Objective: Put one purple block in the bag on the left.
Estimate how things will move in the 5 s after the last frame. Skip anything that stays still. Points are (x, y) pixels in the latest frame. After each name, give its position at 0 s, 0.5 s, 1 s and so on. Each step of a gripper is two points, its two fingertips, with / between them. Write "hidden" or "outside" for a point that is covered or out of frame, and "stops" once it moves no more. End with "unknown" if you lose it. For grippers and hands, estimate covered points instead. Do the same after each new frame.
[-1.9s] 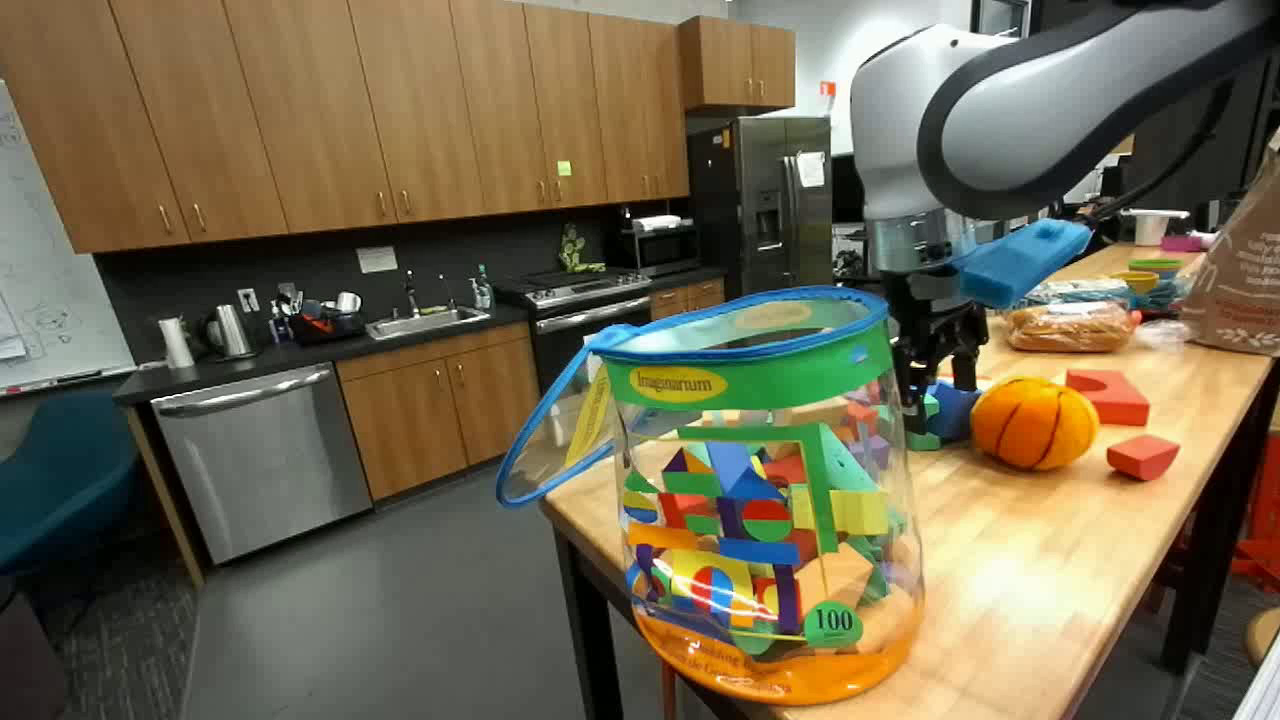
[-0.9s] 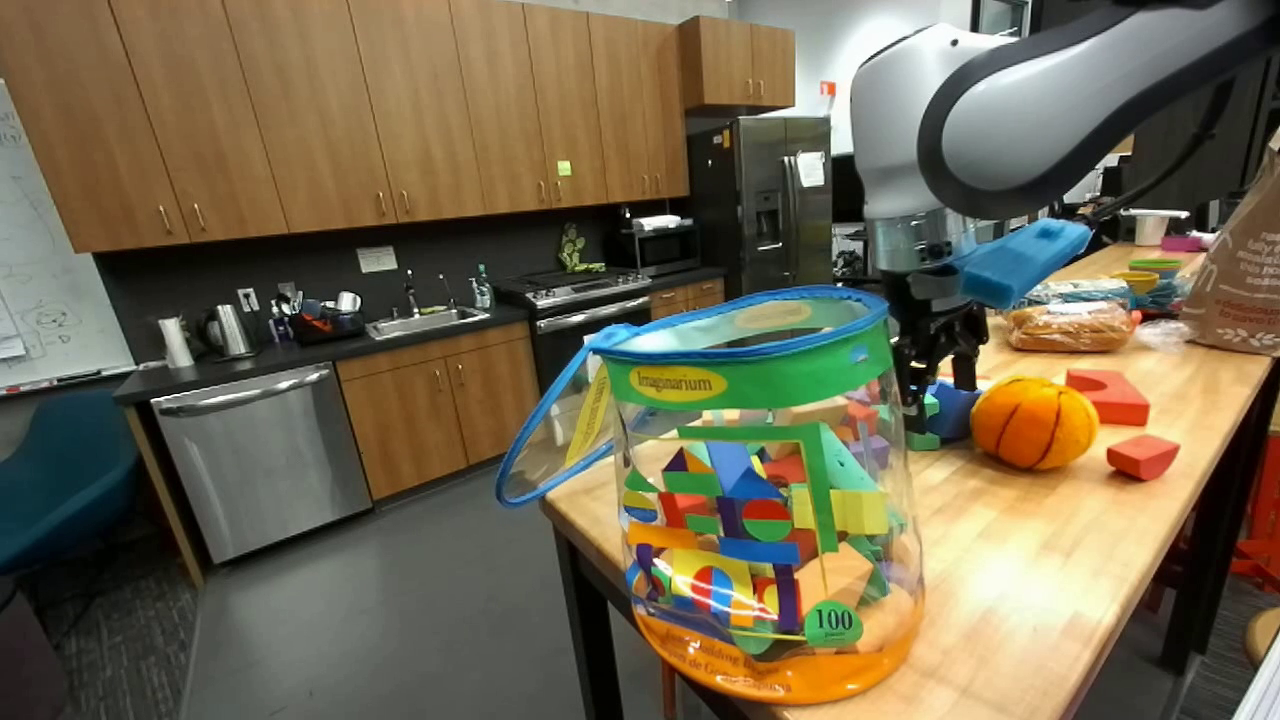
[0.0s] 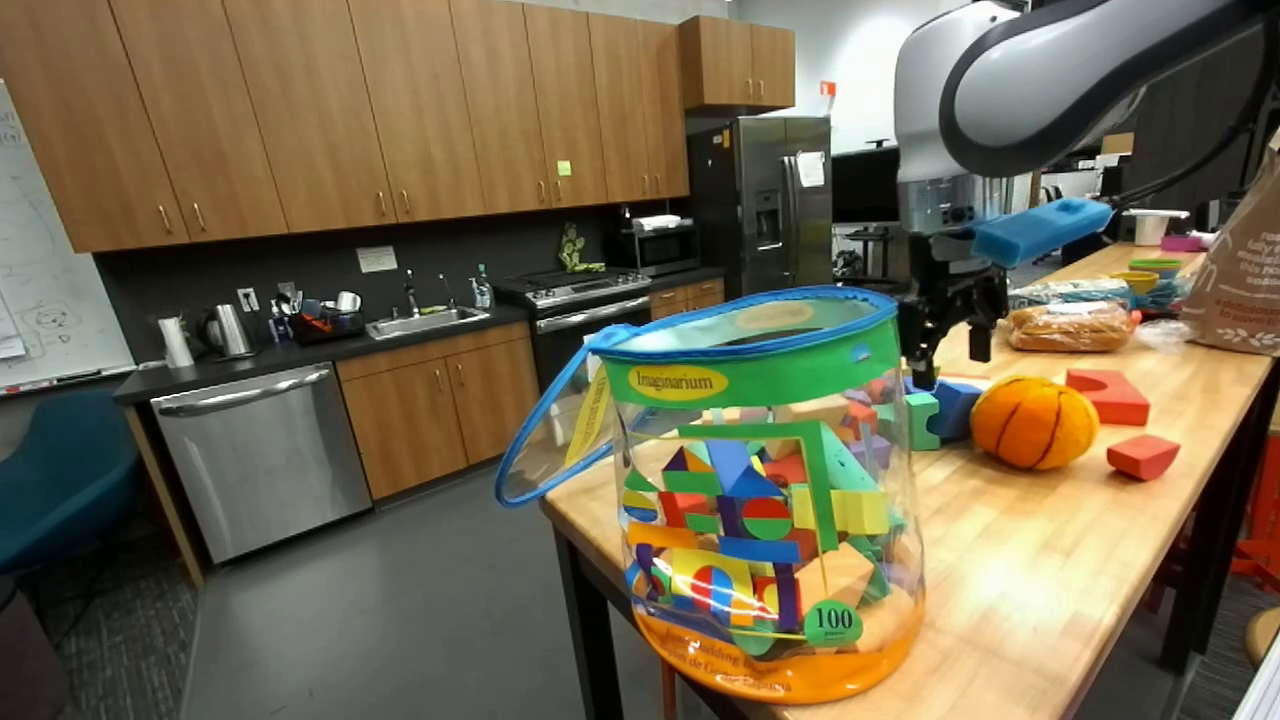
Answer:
gripper: (977, 364)/(927, 390) (1016, 314)/(964, 327) (1046, 326)/(994, 335) (1094, 341)/(1037, 346) (1129, 352)/(1067, 352) (1099, 345)/(1040, 343) (1098, 346)/(1039, 344) (1095, 369)/(1034, 367) (1111, 389)/(1046, 386) (1114, 383)/(1048, 380) (1076, 364)/(1018, 368)

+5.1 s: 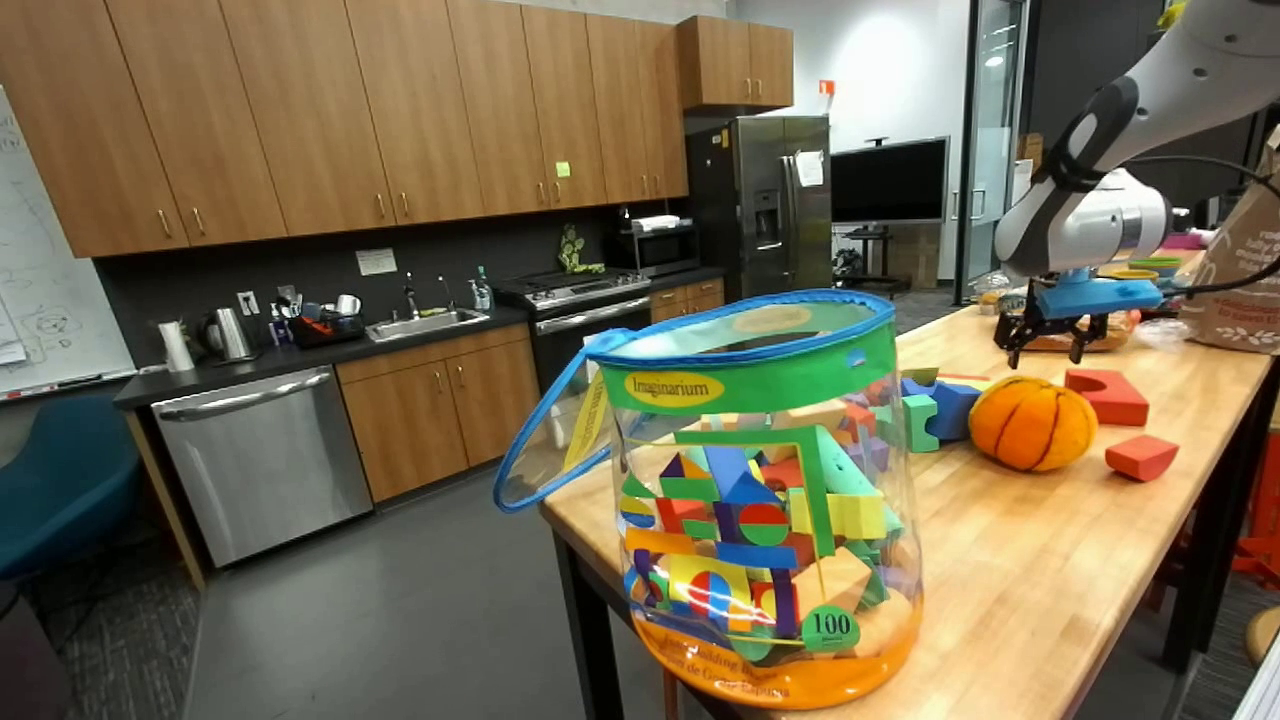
purple block: hidden hidden hidden hidden hidden hidden hidden hidden hidden (1077, 374) (1085, 288)
gripper: (1072, 363)/(1015, 368) (1047, 378)/(996, 387) (1041, 391)/(991, 396) (1088, 384)/(1034, 391) (1081, 380)/(1029, 387) (1058, 382)/(1008, 389) (1053, 397)/(1003, 403) (1056, 408)/(1006, 413) (1053, 414)/(1029, 416) (1089, 382)/(1064, 386) (1110, 293)/(1084, 297)

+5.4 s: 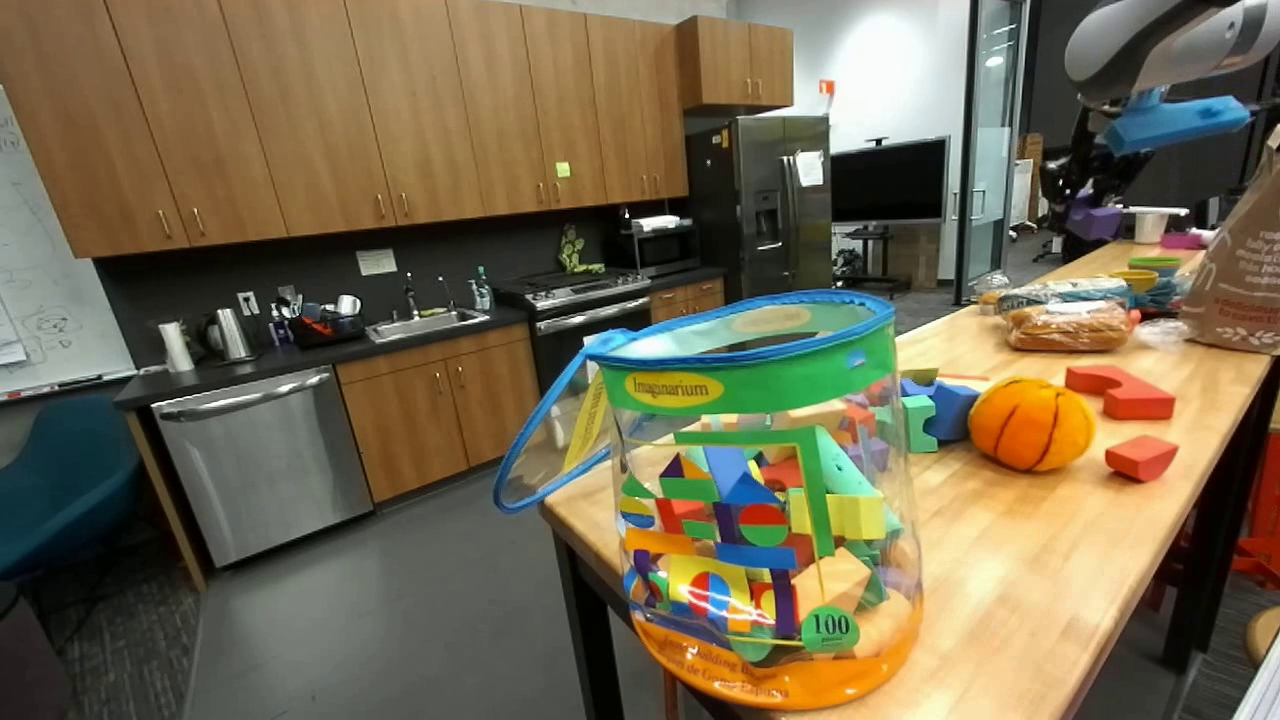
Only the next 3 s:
purple block: (1092, 220) (1001, 191) (915, 165) (851, 148) (786, 150) (749, 243) (734, 392)
gripper: (1085, 216)/(1059, 222) (999, 173)/(973, 182) (903, 161)/(879, 177) (836, 137)/(814, 156) (772, 141)/(751, 161) (704, 206)/(681, 228) (698, 228)/(662, 263)

